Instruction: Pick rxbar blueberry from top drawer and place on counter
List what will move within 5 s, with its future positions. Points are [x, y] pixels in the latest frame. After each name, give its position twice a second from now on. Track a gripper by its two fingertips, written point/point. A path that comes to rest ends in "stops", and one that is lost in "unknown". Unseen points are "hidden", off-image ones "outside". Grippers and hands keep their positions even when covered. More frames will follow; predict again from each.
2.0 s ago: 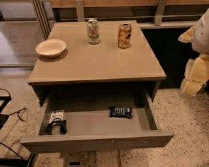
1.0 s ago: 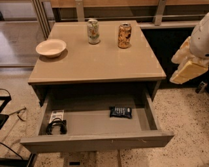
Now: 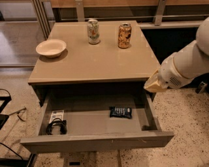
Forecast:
robot gripper with yellow fingers: [144, 88]/[146, 84] [139, 96]/[141, 92] [140, 98]/[142, 94] [138, 102]/[140, 99] [134, 106]/[135, 102] [129, 109]/[131, 105] [127, 110]/[128, 107] [122, 116]/[126, 103] [118, 117]/[123, 102] [116, 119]/[121, 102] [115, 121]/[121, 102]

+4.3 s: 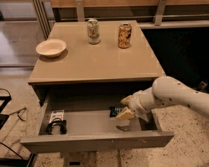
dark blue rxbar snack bar: [121, 112] [121, 112] [121, 112] [121, 112] [121, 112] [120, 113] [121, 112] [121, 115] [119, 113] [117, 103] [116, 94]
robot gripper with yellow fingers: [116, 118]/[121, 102] [115, 120]/[121, 102] [115, 122]/[121, 102] [115, 123]/[121, 102] [115, 122]/[122, 103] [116, 120]/[121, 106] [117, 116]/[121, 108] [117, 119]/[120, 111] [116, 117]/[118, 108] [113, 109]/[115, 99] [112, 100]/[115, 90]

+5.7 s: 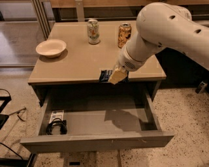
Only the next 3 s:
dark blue rxbar snack bar: [114, 76] [115, 67] [114, 62] [114, 61] [114, 61] stops
robot gripper with yellow fingers: [110, 82]/[113, 72] [110, 72]/[113, 62] [110, 66]/[113, 57] [109, 65]/[113, 57] [110, 65]/[113, 57] [110, 64]/[113, 56] [110, 63]/[114, 55]

